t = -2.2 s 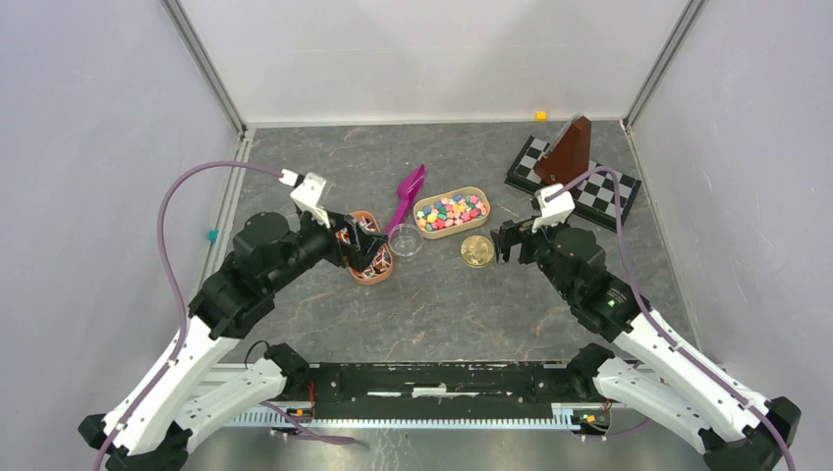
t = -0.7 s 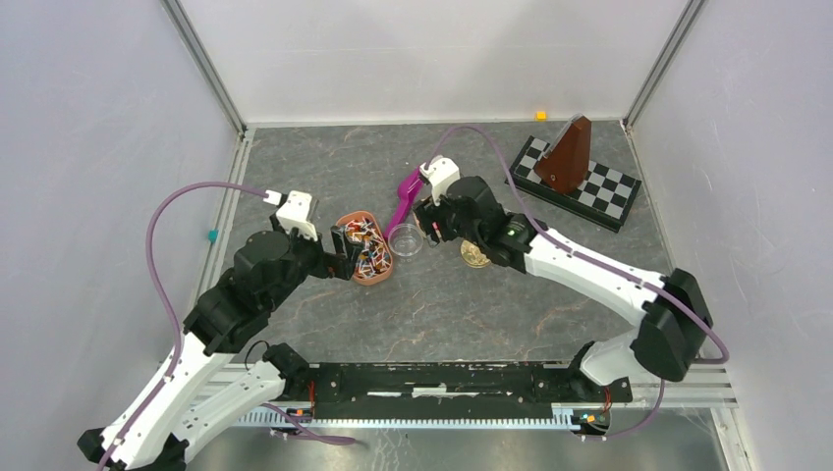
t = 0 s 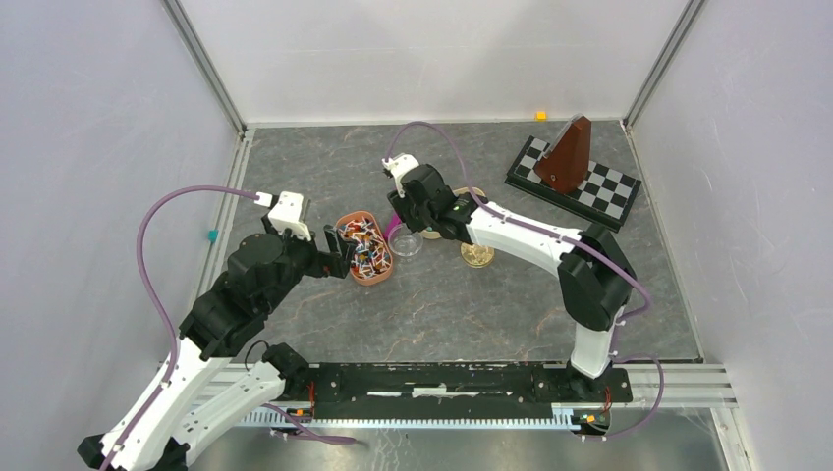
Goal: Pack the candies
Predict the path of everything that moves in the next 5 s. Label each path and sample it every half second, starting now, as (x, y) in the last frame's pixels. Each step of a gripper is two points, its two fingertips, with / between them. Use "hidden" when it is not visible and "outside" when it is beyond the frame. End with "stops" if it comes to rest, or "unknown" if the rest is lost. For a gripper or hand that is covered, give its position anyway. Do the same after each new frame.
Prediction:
clear round jar: (405, 241) (405, 241) (405, 241) (403, 240) (423, 262) (445, 289) (453, 314) (450, 320) stops
robot's right gripper: (404, 218)/(415, 211) (410, 228)/(418, 222) (414, 228)/(420, 224) (417, 226)/(417, 226) (435, 241)/(435, 241) (458, 274)/(458, 274) (463, 301)/(463, 301) (458, 306)/(462, 302) (440, 275)/(455, 263) (417, 233)/(432, 221) (411, 222)/(421, 215)

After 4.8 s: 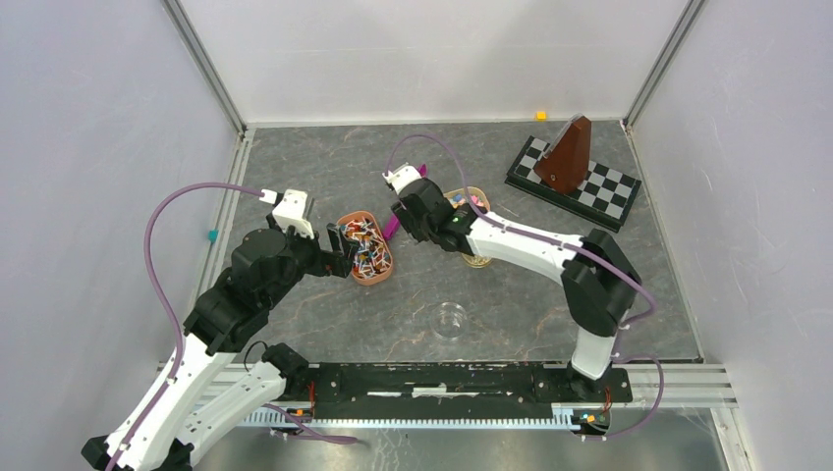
beige tray of colorful candies: (452, 212) (452, 212) (451, 208) (451, 208) (453, 221) (449, 233) (455, 240) stops
gold round lid: (478, 251) (478, 251) (478, 251) (478, 251) (478, 251) (479, 252) hidden (495, 252) stops
robot's right gripper: (413, 226)/(426, 216) (409, 216)/(417, 211) (415, 219)/(420, 216) (420, 222)/(420, 222) (432, 245)/(432, 245) (444, 268)/(444, 268) (455, 275)/(455, 275) (452, 261)/(455, 249) (407, 228)/(419, 217) (390, 219)/(408, 215) (392, 221)/(411, 221)

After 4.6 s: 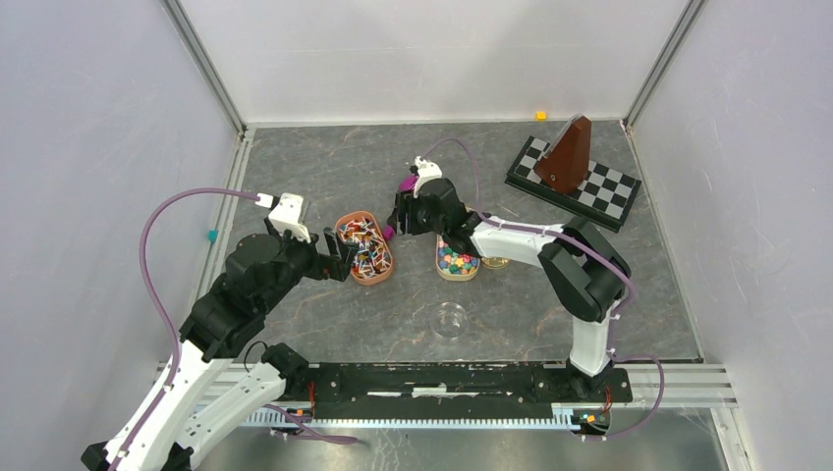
magenta plastic scoop: (406, 199) (406, 199) (406, 199) (404, 195) (404, 185) (412, 180) (449, 196) (465, 215) (460, 223) stops
robot's left gripper: (319, 236)/(356, 244) (319, 236)/(356, 244) (319, 236)/(356, 245) (320, 236)/(356, 244) (320, 236)/(357, 244) (319, 236)/(357, 242) (335, 245)/(372, 243) (329, 255)/(353, 249) (335, 258)/(347, 254) (343, 257)/(346, 256) (351, 252)/(351, 252)
robot's right gripper: (390, 220)/(408, 216) (391, 220)/(411, 220) (388, 212)/(407, 214) (395, 212)/(402, 213) (402, 211)/(409, 211) (419, 204)/(426, 202) (461, 229)/(468, 225) (478, 246)/(485, 242) (474, 253)/(481, 249) stops

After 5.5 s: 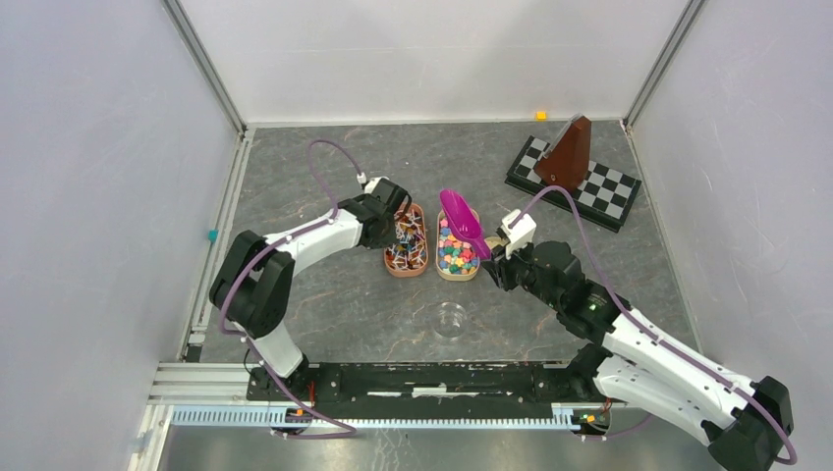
magenta plastic scoop: (467, 226) (471, 232) (467, 235) (449, 246) (431, 278) (433, 293) stops
robot's left gripper: (383, 242)/(383, 242) (392, 243)/(394, 243) (380, 230)/(396, 228) (365, 232)/(394, 231) (364, 267)/(394, 272) (386, 293)/(405, 297) (403, 297)/(408, 298) stops
robot's right gripper: (483, 259)/(490, 254) (487, 264)/(494, 259) (489, 263)/(496, 257) (473, 275)/(478, 267) (467, 294)/(468, 285) (465, 302)/(465, 292) (466, 304)/(466, 294) (465, 306)/(466, 296) (455, 316)/(455, 294) (446, 311)/(446, 292) (445, 307)/(446, 296)

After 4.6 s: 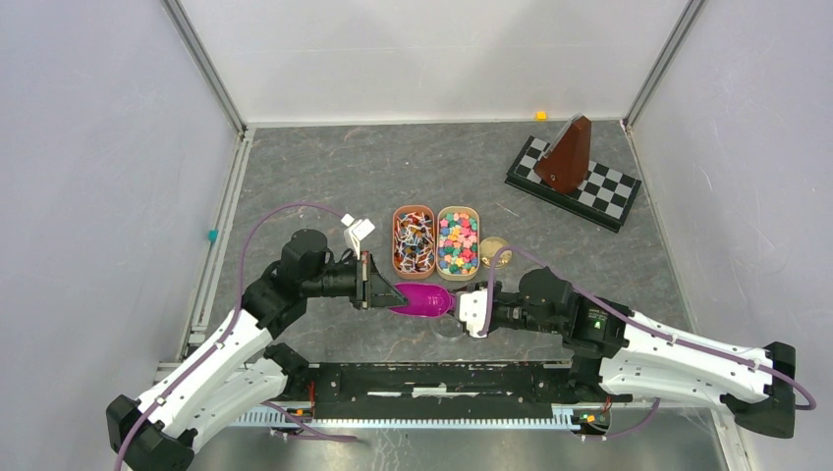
magenta plastic scoop: (432, 301) (436, 294) (440, 286) (465, 264) (489, 248) (502, 245) stops
robot's left gripper: (407, 302)/(407, 302) (407, 302)/(407, 302) (397, 294)/(411, 296) (377, 269)/(403, 268) (397, 251)/(420, 248) (429, 238)/(447, 237) (426, 239)/(440, 239) (433, 238)/(437, 238) (435, 237)/(435, 237) (434, 234)/(434, 234) (425, 227)/(425, 227)
robot's right gripper: (445, 309)/(446, 292) (445, 307)/(446, 296) (452, 299)/(454, 288) (478, 280)/(483, 271) (502, 266)/(510, 259) (510, 265)/(518, 259) stops

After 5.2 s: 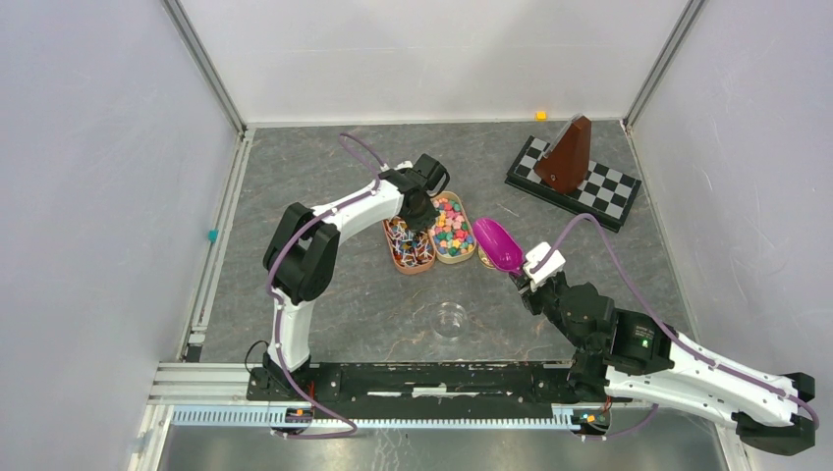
magenta plastic scoop: (504, 251) (494, 248) (484, 245) (480, 242) (488, 244) (478, 242) (469, 240) (463, 238) stops
robot's left gripper: (425, 227)/(425, 227) (417, 223)/(428, 218) (389, 218)/(419, 211) (343, 215)/(382, 217) (330, 242)/(365, 252) (338, 257)/(370, 271) stops
robot's right gripper: (510, 272)/(518, 265) (508, 272)/(516, 265) (501, 263)/(509, 256) (489, 254)/(497, 246) (492, 251)/(498, 244) (486, 252)/(492, 245) (482, 255)/(487, 247) (474, 251)/(479, 244) (466, 249)/(470, 241) stops

